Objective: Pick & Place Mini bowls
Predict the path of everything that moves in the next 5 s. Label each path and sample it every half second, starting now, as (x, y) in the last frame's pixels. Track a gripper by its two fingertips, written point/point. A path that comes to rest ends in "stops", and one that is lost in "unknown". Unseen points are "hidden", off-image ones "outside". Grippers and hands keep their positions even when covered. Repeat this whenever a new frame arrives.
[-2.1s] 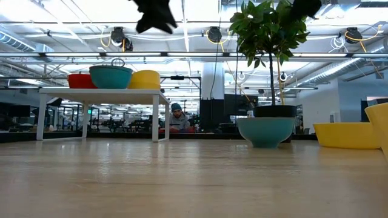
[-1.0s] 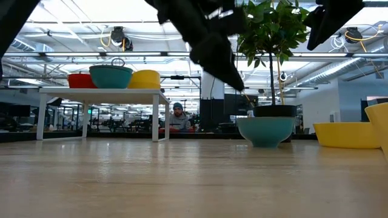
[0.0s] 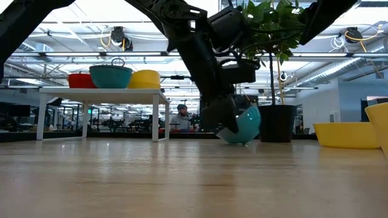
teal bowl: (240, 127) (221, 79) (156, 51) (120, 55) (113, 61) (112, 65) stops
yellow bowl: (349, 135) (349, 135) (349, 135) (349, 135) (349, 135) (349, 135) (349, 135) (349, 135) (349, 135) (345, 134) (335, 132)
robot's left gripper: (237, 129)/(237, 129) (229, 82)/(229, 82) (159, 45)/(159, 45) (115, 53)/(115, 54) (114, 65)/(114, 65) (115, 66)/(115, 66) (114, 64)/(116, 67) (127, 49)/(132, 49) (152, 41)/(159, 36) (162, 34)/(169, 28) (163, 31)/(170, 23)
robot's right gripper: (308, 38)/(302, 44) (308, 38)/(302, 44) (298, 35)/(293, 40) (292, 37)/(289, 42) (292, 38)/(289, 43) (292, 38)/(289, 43) (296, 38)/(294, 44) (306, 38)/(304, 45) outside (376, 131)/(371, 131) (337, 108)/(334, 110)

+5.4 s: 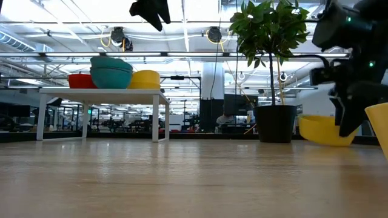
yellow bowl: (328, 130) (323, 133) (274, 130) (222, 133) (200, 133) (201, 133) (201, 133) (206, 132) (216, 131) stops
robot's left gripper: (163, 31)/(170, 23) (163, 31)/(170, 23) (163, 31)/(170, 23) (161, 29)/(168, 20) (161, 29)/(168, 20) (166, 32)/(172, 22) (183, 69)/(179, 65) (195, 113)/(189, 113) (187, 133)/(187, 134) (208, 105)/(208, 105) (225, 105)/(229, 107)
robot's right gripper: (341, 134)/(337, 132) (324, 135)/(324, 135) (274, 131)/(274, 131) (210, 130)/(210, 130) (193, 121)/(195, 124) (230, 57)/(230, 62) (260, 23)/(261, 29) (269, 26)/(269, 32) stops

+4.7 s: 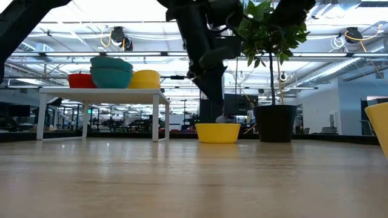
yellow bowl: (218, 133) (218, 133) (215, 133) (208, 129) (202, 81) (176, 52) (157, 59) (151, 66) (146, 74) (144, 79) (143, 81)
robot's left gripper: (217, 103)/(220, 103) (226, 115)/(229, 118) (213, 131)/(218, 134) (211, 140)/(212, 140) (218, 89)/(218, 88) (185, 45)/(186, 45) (156, 68)/(156, 68) (152, 75)/(152, 75) (150, 82)/(150, 82) (144, 81)/(146, 80) (145, 60)/(149, 59)
robot's right gripper: (267, 25)/(268, 31) (266, 24)/(267, 30) (266, 24)/(267, 30) (266, 24)/(267, 30) (263, 20)/(263, 26) outside/(250, 8) (243, 4)/(246, 11) (241, 11)/(245, 17) stops

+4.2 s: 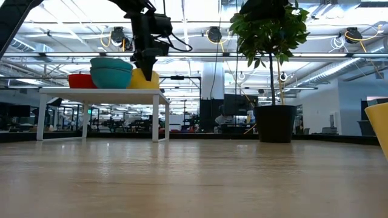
yellow bowl: (381, 127) (381, 127) (381, 127) (381, 127) (381, 127) (381, 127) (381, 127) (381, 123) (383, 103) (298, 99) (231, 111)
robot's left gripper: (149, 82)/(150, 82) (142, 74)/(145, 74) (156, 53)/(161, 48) (185, 41)/(189, 31) (191, 28)/(194, 11) outside outside outside outside outside (181, 4)/outside
robot's right gripper: (240, 13)/(244, 20) (240, 13)/(244, 20) (247, 18)/(249, 26) (266, 10)/(264, 21) outside outside/(375, 14) outside outside outside (276, 115)/(276, 115) (231, 109)/(231, 109)

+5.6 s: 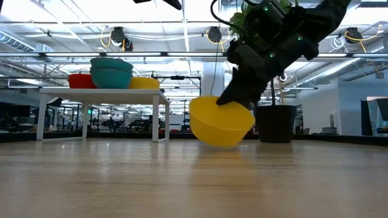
yellow bowl: (221, 121) (202, 133) (201, 134) (201, 134) (201, 134) (201, 134) (184, 133) (175, 83) (161, 52) (144, 64) (142, 73)
robot's left gripper: (183, 8)/outside (183, 15)/(193, 4) (186, 14)/(191, 1) (200, 53)/(200, 46) (198, 103)/(195, 96) (199, 125)/(198, 123) (175, 139)/(173, 139) (178, 81)/(178, 81) (168, 40)/(169, 40) (150, 62)/(151, 62) (148, 75)/(148, 75)
robot's right gripper: (219, 105)/(220, 106) (208, 118)/(209, 120) (217, 80)/(220, 88) (246, 29)/(246, 40) (261, 17)/(259, 29) (270, 32)/(268, 44) (281, 25)/(277, 39) (283, 20)/(279, 35) outside outside outside

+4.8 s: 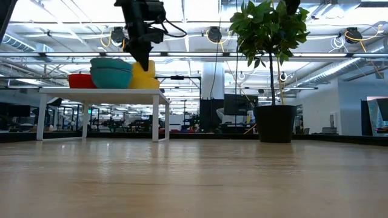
yellow bowl: (142, 70) (142, 76) (142, 81) stops
robot's left gripper: (147, 70)/(148, 70) (148, 76)/(149, 76) (147, 66)/(152, 64) (129, 11)/(133, 6) outside outside (99, 15)/(98, 3) (117, 50)/(116, 38) (115, 69)/(115, 57) stops
robot's right gripper: outside outside outside outside/(281, 1) (286, 12)/(285, 23) (288, 41)/(288, 49) (285, 61)/(286, 69) stops

